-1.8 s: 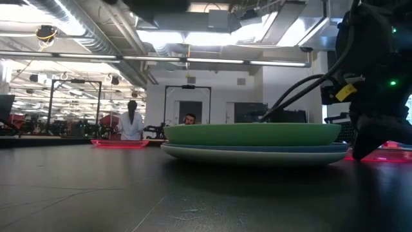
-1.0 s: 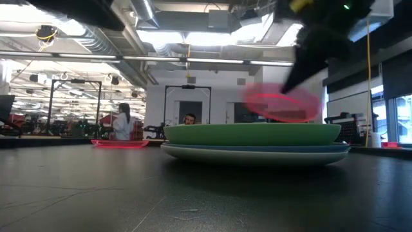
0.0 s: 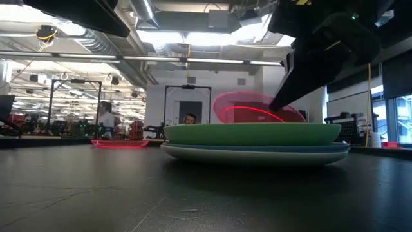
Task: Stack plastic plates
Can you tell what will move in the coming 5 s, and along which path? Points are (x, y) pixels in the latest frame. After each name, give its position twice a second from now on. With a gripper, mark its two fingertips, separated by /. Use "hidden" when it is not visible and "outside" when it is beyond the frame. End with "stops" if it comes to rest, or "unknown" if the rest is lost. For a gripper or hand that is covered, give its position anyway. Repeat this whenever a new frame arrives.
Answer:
translucent green plate: hidden hidden hidden hidden hidden hidden hidden (258, 112) (248, 104) (250, 111) (250, 115)
left gripper: (126, 37)/(129, 31) (129, 35)/(134, 28) (140, 49)/(144, 44) (144, 53)/(148, 47) stops
right gripper: (273, 111)/(269, 106) (285, 105)/(276, 102) (297, 108)/(293, 105) (299, 130)/(294, 128) (307, 144)/(300, 141) (308, 146)/(304, 144) (287, 132)/(284, 129) (257, 102)/(254, 98) (253, 89)/(249, 84) (259, 100)/(255, 95) (257, 101)/(252, 96)

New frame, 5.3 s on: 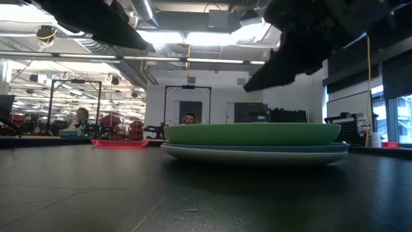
translucent pink plate: (120, 144) (120, 144) (120, 144) (120, 144) (119, 144) (115, 138) (128, 132) (157, 122) (190, 111) (223, 100) (251, 113)
left gripper: (145, 50)/(149, 44) (156, 92)/(159, 88) (132, 126)/(136, 124) (121, 143)/(124, 141) (117, 147)/(120, 145) (117, 148)/(120, 146) (132, 131)/(134, 129) (157, 112)/(160, 109) (184, 100)/(187, 96) (210, 88)/(214, 83) (238, 108)/(243, 102)
right gripper: (248, 92)/(243, 87) (243, 87)/(239, 80) (244, 88)/(240, 81) (244, 90)/(240, 83) (245, 91)/(241, 84) (245, 91)/(241, 85) (245, 91)/(241, 85) (253, 81)/(249, 75) (267, 64)/(264, 59) (281, 48)/(278, 43) (285, 46)/(282, 41)

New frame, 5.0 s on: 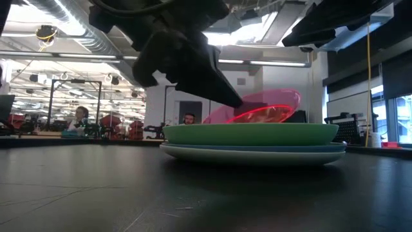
left gripper: (238, 108)/(243, 102) (234, 103)/(240, 95) (196, 73)/(202, 68) (183, 103)/(191, 100) (171, 133)/(181, 132) (174, 138)/(184, 136) (178, 142)/(187, 140) (183, 144)/(190, 142) (187, 144)/(192, 142) (186, 144)/(191, 142) (176, 139)/(184, 137)

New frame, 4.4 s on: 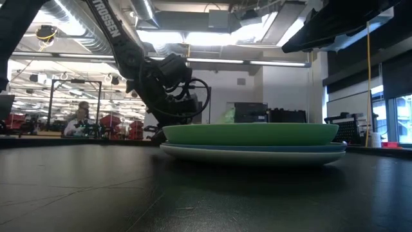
translucent green plate: (219, 126) hidden hidden hidden hidden hidden hidden hidden hidden (219, 100) (238, 93)
left gripper: (188, 144)/(192, 142) (178, 140)/(185, 138) (167, 136)/(178, 133) (169, 138)/(179, 136) (177, 142)/(187, 139) (185, 143)/(193, 141) (192, 144)/(200, 142) (195, 143)/(198, 141) (198, 128)/(201, 126) (207, 94)/(210, 91) (218, 86)/(221, 81)

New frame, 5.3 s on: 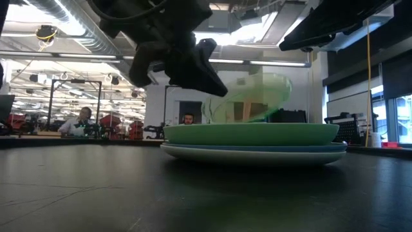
translucent green plate: (247, 101) (245, 109) (251, 124) hidden hidden hidden hidden hidden hidden hidden hidden
left gripper: (223, 97)/(227, 92) (223, 102)/(227, 97) (212, 114)/(221, 108) (182, 88)/(190, 83) (149, 75)/(153, 72) (122, 64)/(125, 60) (108, 57)/(111, 53) (107, 59)/(110, 55) stops
right gripper: (282, 50)/(279, 46) (281, 56)/(278, 52) (282, 58)/(278, 54) (284, 46)/(280, 42) (289, 56)/(285, 51) (309, 56)/(305, 48) (325, 52)/(322, 45) (328, 59)/(325, 51) (332, 60)/(329, 52) (337, 56)/(334, 49) (333, 58)/(329, 52)

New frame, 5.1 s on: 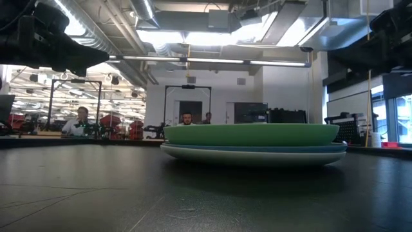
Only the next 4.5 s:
right gripper: (332, 59)/(328, 53) (323, 68)/(320, 63) stops

